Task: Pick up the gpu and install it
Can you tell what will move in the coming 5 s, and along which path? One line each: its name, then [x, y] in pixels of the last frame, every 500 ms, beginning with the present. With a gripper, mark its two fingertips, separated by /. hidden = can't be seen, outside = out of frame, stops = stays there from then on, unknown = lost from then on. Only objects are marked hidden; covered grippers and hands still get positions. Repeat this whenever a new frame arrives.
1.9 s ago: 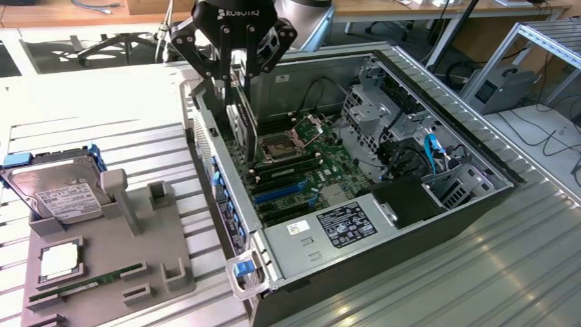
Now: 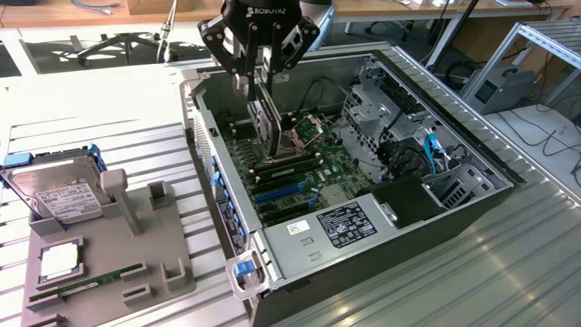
graphics card with black cooler: [261, 110] [271, 107] [280, 105] [288, 101] [296, 98] [304, 94] [310, 90] [317, 87] [324, 85] [330, 85] [332, 87]
gripper: [266, 94]/[253, 95] [274, 92]/[262, 94] [282, 90]/[270, 92] [290, 87]/[278, 89] [300, 82]/[289, 84] [306, 80]/[294, 81] [312, 77]/[301, 79] [319, 75]/[308, 76] [325, 73]/[315, 74] [331, 74]/[321, 75] [335, 76]/[325, 77]

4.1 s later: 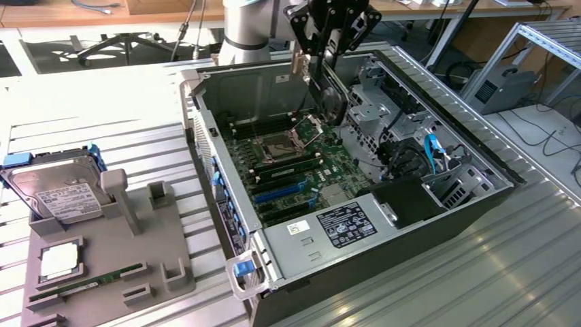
gripper: [327, 73]/[316, 74] [333, 74]/[322, 75] [335, 76]/[325, 77] [336, 79]/[326, 80] [336, 81]/[326, 82] stops

